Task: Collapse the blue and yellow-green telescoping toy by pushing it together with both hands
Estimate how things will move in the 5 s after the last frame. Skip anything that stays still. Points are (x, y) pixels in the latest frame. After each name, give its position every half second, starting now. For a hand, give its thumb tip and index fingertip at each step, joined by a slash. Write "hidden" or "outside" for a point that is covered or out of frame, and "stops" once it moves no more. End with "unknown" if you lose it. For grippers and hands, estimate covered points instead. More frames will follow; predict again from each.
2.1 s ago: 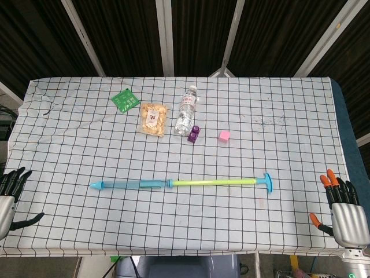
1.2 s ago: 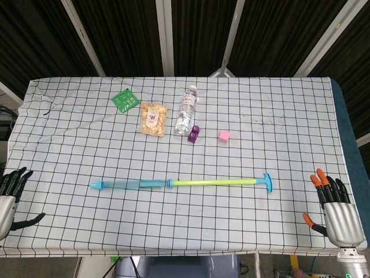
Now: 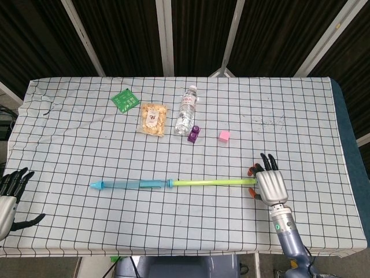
blue and yellow-green telescoping toy: (181, 183) (181, 183) (181, 183) (181, 183) (182, 183) (183, 183) (183, 183) (184, 178) (187, 171) stops
left robot hand: (45, 214)/(34, 172) (45, 214)/(34, 171) (45, 214)/(34, 171) (45, 214)/(33, 171) (45, 213)/(32, 171) (44, 213)/(32, 171) (48, 213)/(37, 171) (55, 213)/(46, 171) (70, 201)/(67, 161) (94, 179)/(98, 146) (110, 168)/(116, 144)
right robot hand: (250, 189)/(249, 173) (248, 188)/(247, 174) (251, 186)/(251, 173) (252, 184)/(252, 175) (254, 184)/(254, 175) (256, 184)/(255, 176) (256, 185)/(256, 177) (258, 186)/(258, 178) stops

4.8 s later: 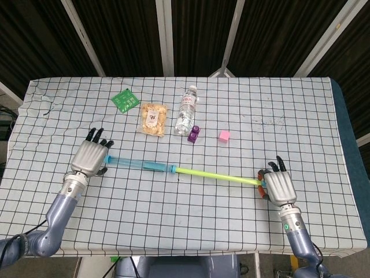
blue and yellow-green telescoping toy: (188, 172) (188, 172) (188, 172) (188, 170) (189, 171) (191, 174) (193, 178) (190, 182) (187, 183) (186, 185) (185, 191)
left robot hand: (106, 169)/(113, 142) (116, 168)/(121, 146) (117, 166)/(121, 148) (117, 165)/(121, 148) (119, 167)/(123, 150) (126, 173)/(131, 156) (137, 180)/(142, 163) (142, 183)/(147, 166) (143, 183)/(149, 167) (143, 185)/(148, 168) (140, 192)/(150, 167)
right robot hand: (259, 186)/(260, 179) (260, 186)/(260, 179) (260, 186)/(261, 179) (260, 186)/(261, 179) (257, 185)/(258, 177) (253, 184)/(253, 176) (245, 185)/(245, 178) (233, 189)/(233, 181) (226, 191)/(226, 184) (225, 192)/(225, 185) (228, 194)/(223, 174)

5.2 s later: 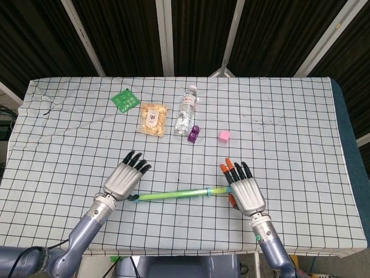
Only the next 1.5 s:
left robot hand: (138, 196)/(151, 166) (121, 198)/(129, 164) (80, 204)/(78, 164) (50, 211)/(38, 169)
right robot hand: (230, 195)/(221, 166) (249, 199)/(243, 167) (283, 205)/(286, 168) (312, 207)/(322, 170)

